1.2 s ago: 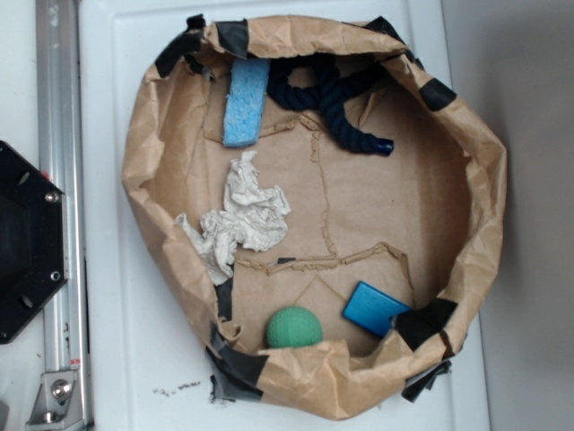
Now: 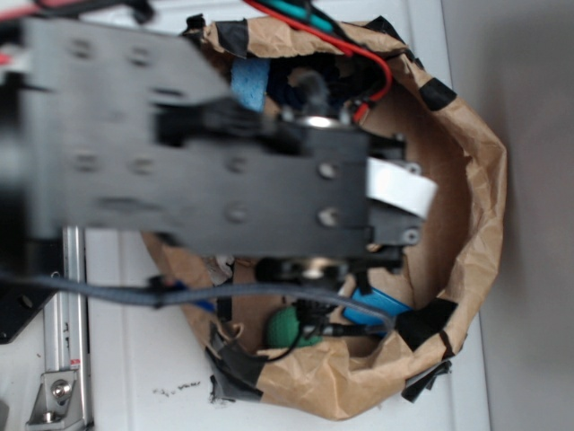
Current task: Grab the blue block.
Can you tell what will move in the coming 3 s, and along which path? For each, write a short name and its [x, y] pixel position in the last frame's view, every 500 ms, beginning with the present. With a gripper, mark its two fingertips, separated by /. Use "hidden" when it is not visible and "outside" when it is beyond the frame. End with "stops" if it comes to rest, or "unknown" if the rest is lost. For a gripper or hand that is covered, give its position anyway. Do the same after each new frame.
blue block: [378, 312] [378, 312] hidden hidden hidden hidden [312, 181]
green ball: [294, 332] [294, 332] [295, 348] hidden hidden hidden [313, 320]
brown paper bag with black tape: [314, 215] [314, 215] [314, 217] [321, 219] [332, 223] [321, 218] [314, 215]
black robot gripper: [287, 144]/[287, 251] [323, 177]/[300, 278] [356, 240]/[317, 329] [370, 281]/[329, 365] [384, 312]/[361, 364] [343, 210]/[327, 270] [318, 148]/[307, 214]

